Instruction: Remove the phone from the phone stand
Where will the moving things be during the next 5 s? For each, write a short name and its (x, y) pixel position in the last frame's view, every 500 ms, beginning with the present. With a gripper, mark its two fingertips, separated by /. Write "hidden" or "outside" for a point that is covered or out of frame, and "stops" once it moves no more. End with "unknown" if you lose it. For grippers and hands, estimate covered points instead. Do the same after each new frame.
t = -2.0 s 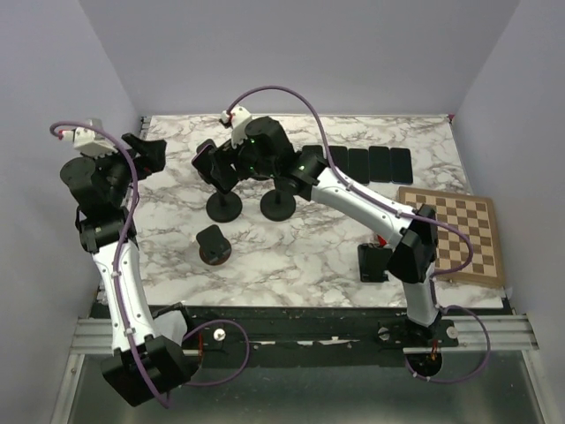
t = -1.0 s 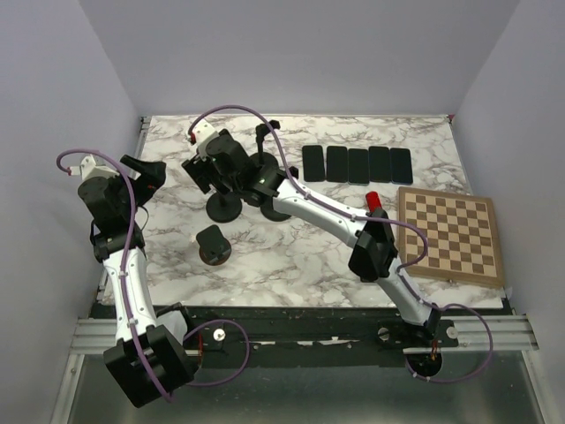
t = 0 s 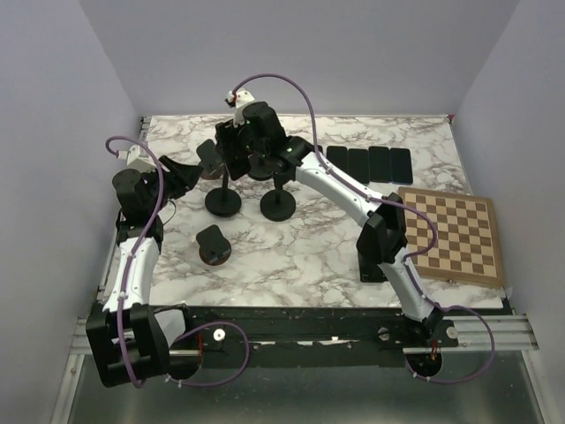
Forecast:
black phone with purple edge: (233, 155) (233, 157) (233, 159) (234, 158) (239, 162) stops
black round-base phone stand: (224, 188) (222, 189) (220, 191) (220, 191) (221, 194) (220, 198) (212, 197) (223, 195) (221, 193) (228, 193) (237, 192)
robot's left gripper: (193, 171)/(202, 166) (216, 166)/(225, 165) (215, 161)/(224, 159) (220, 158)/(224, 157) (227, 161)/(230, 162) (226, 166)/(227, 166) (224, 163)/(234, 165) (224, 157)/(234, 159) (232, 159)/(236, 160) (235, 164)/(238, 165) (230, 167)/(233, 168)
robot's right gripper: (216, 150)/(236, 140) (216, 151)/(236, 141) (215, 152)/(235, 143) (217, 151)/(236, 142) (226, 155)/(241, 145) (227, 156)/(241, 148) (219, 150)/(237, 144) (224, 152)/(243, 145) (222, 151)/(242, 144) (230, 156)/(245, 145) (240, 154)/(242, 152)

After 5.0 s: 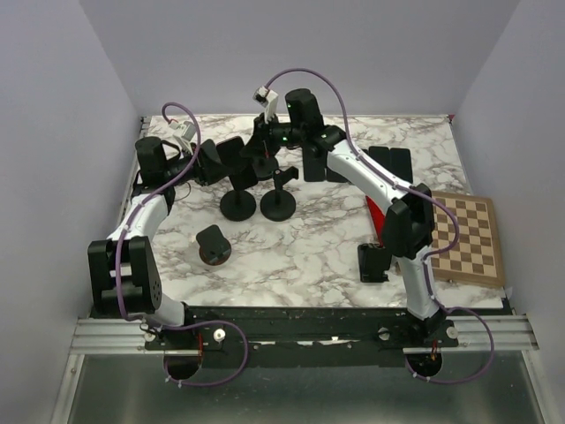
robot's left gripper: (230, 167)/(233, 168) (231, 166)/(235, 168) (216, 168)/(234, 170) (165, 192)/(192, 183) (166, 204)/(191, 192) (171, 201)/(195, 189) (176, 198)/(200, 188) (182, 194)/(203, 186) (216, 183)/(228, 181) (223, 166)/(235, 165) (233, 164)/(237, 164)
robot's right gripper: (240, 154)/(242, 152) (226, 150)/(253, 141) (218, 148)/(247, 137) (213, 157)/(242, 144) (215, 167)/(240, 153) (218, 167)/(241, 153) (217, 168)/(244, 152) (220, 167)/(241, 154) (226, 153)/(247, 141) stops

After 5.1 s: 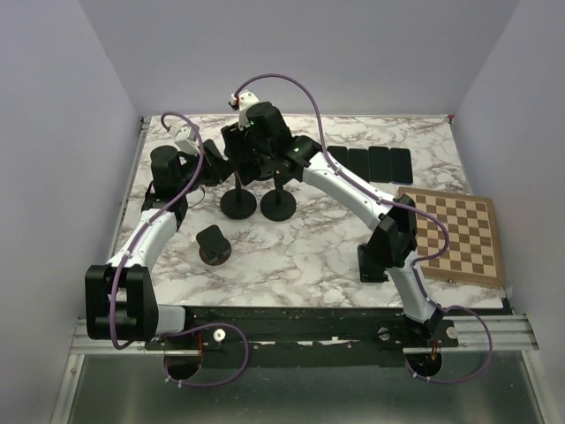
black phone with purple edge: (245, 162) (245, 166) (245, 167) (293, 127) (382, 123) (425, 153) (428, 162) (426, 164) stops
robot's left gripper: (235, 164)/(235, 164) (239, 165)/(239, 165) (233, 164)/(233, 164) (222, 169)/(226, 169) (203, 179)/(226, 174) (196, 173)/(219, 165) (199, 174)/(221, 166) (198, 174)/(221, 165) (198, 174)/(220, 165) (196, 175)/(219, 166) (188, 171)/(213, 164)
robot's right gripper: (226, 153)/(246, 142) (234, 155)/(248, 141) (227, 175)/(238, 164) (280, 100)/(303, 95) (405, 103)/(428, 109) (422, 137)/(444, 140) (427, 152)/(447, 155) (418, 158)/(438, 160) (416, 156)/(437, 157) (412, 153)/(437, 157) (416, 134)/(443, 146)

